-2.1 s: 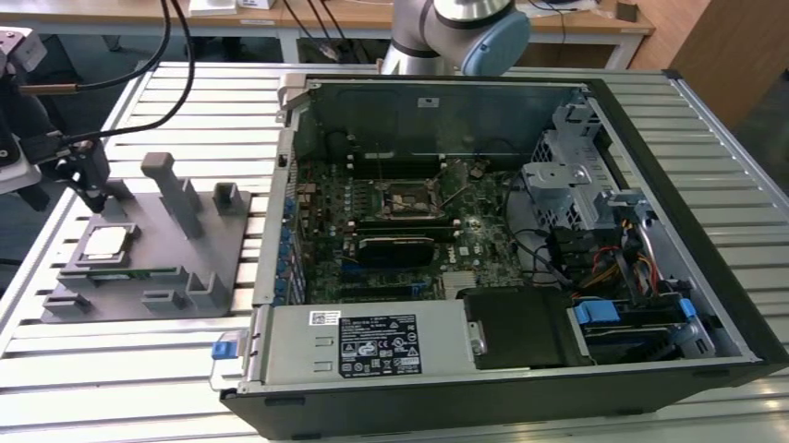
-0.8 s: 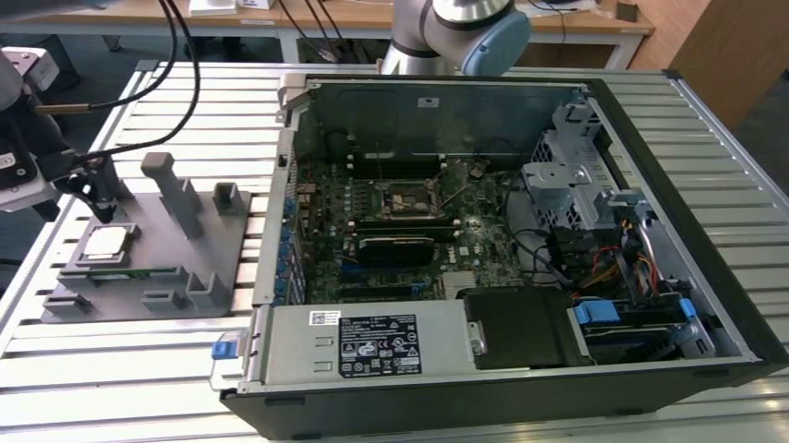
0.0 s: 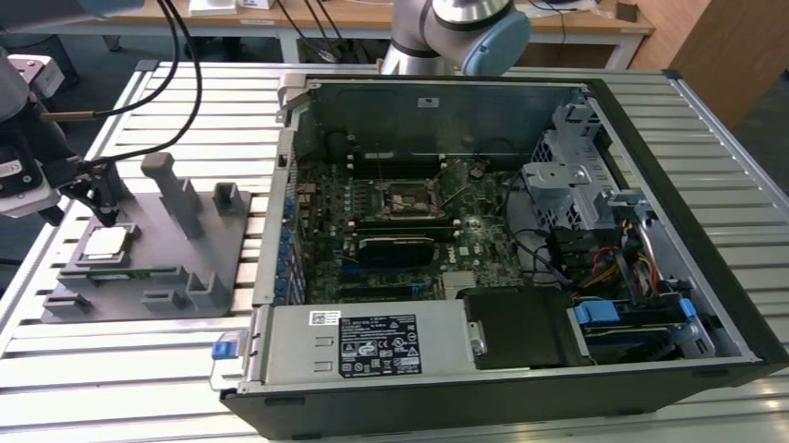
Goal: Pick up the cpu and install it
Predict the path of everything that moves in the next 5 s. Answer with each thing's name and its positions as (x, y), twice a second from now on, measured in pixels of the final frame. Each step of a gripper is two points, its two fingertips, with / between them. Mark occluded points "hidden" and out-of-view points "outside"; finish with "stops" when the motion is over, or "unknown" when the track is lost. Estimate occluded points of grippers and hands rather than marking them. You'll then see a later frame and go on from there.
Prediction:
gripper: (114, 243)/(68, 243) (115, 243)/(68, 244) (116, 244)/(69, 244) (118, 247)/(72, 247) (121, 251)/(76, 251) (123, 252)/(78, 252) (126, 254)/(81, 255) (131, 258)/(82, 258) (134, 261)/(85, 261) stops

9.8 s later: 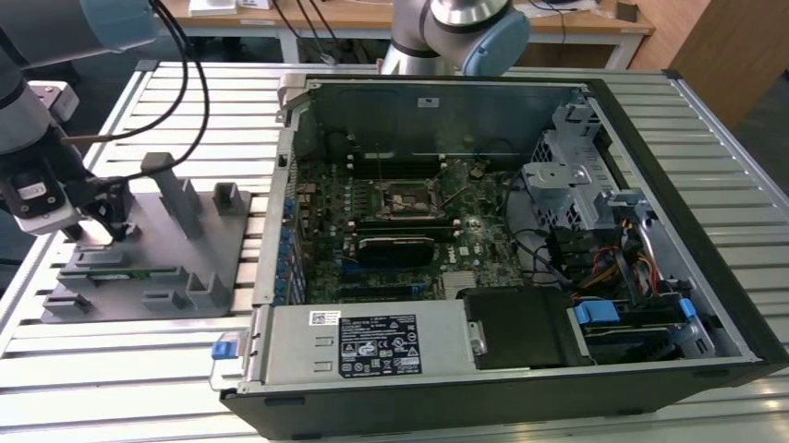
silver square CPU: (95, 233) (93, 231) (91, 228) (88, 226) (86, 223) (84, 221) (81, 219) (78, 216) (76, 214) (73, 210) (68, 206)
gripper: (123, 256)/(87, 257) (122, 255)/(85, 256) (120, 253)/(83, 254) (118, 251)/(81, 252) (117, 249)/(80, 250) (115, 247)/(77, 248) (113, 244)/(75, 245) (111, 242)/(73, 243) (109, 239)/(70, 241) (106, 236)/(67, 238) (101, 231)/(62, 232)

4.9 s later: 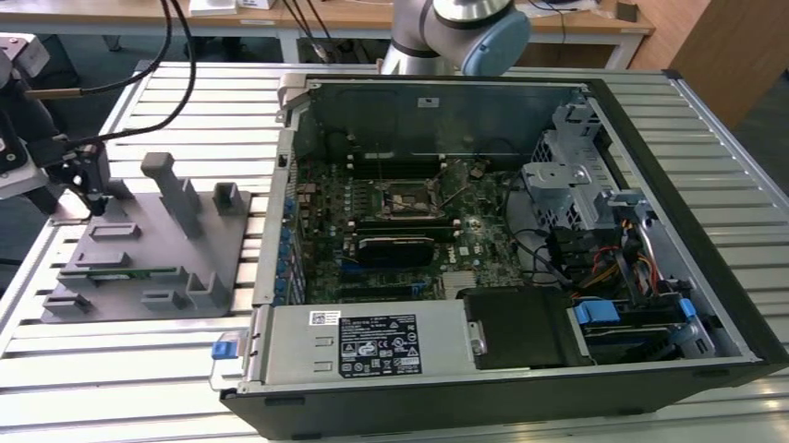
silver square CPU: (69, 207) (65, 203) (60, 198) (56, 194) (52, 190) (47, 185) (43, 180) (39, 174) (34, 169) (28, 164) (24, 157)
gripper: (102, 232)/(63, 233) (98, 227)/(58, 228) (95, 222)/(54, 224) (92, 219)/(51, 220) (88, 215)/(47, 216) (85, 211)/(43, 212) (81, 206)/(38, 207) (78, 202)/(35, 203) (73, 196)/(29, 197) (69, 191)/(24, 192) (65, 186)/(19, 187)

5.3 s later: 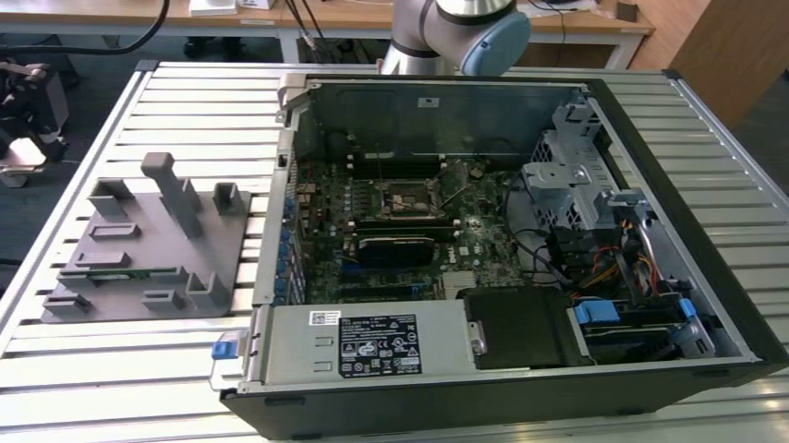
silver square CPU: (21, 154) (18, 150) (14, 146) (10, 142) (6, 137) (2, 130) (1, 124) (0, 118) (0, 112) hidden (0, 96)
gripper: (63, 183)/(17, 184) (60, 180)/(14, 181) (58, 177)/(11, 177) (55, 173)/(8, 174) (50, 167)/(2, 168) (46, 162)/outside (41, 156)/outside (35, 149)/outside (29, 141)/outside (22, 132)/outside (26, 130)/outside

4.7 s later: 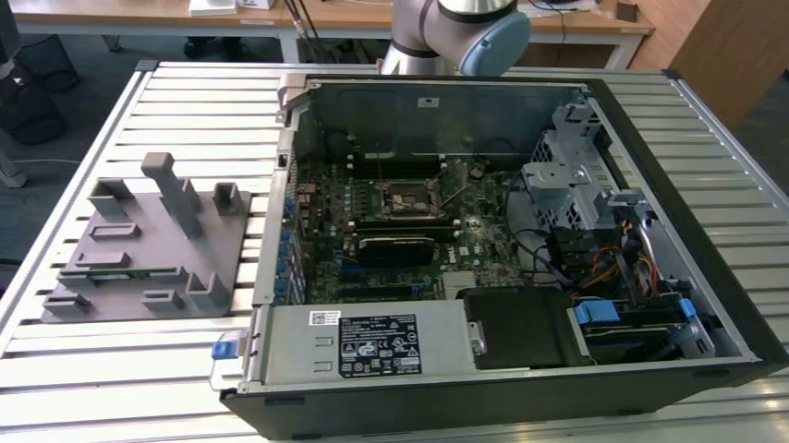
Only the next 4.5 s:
silver square CPU: hidden (0, 96) (15, 96) (31, 98) (46, 99) (59, 100) (72, 101) (85, 102) (99, 102) (112, 103)
gripper: (21, 131)/outside (34, 129)/outside (59, 129)/(7, 129) (76, 131)/(25, 131) (90, 132)/(40, 132) (100, 132)/(50, 133) (111, 133)/(61, 133) (122, 133)/(73, 134) (136, 134)/(87, 134) (148, 134)/(99, 134)

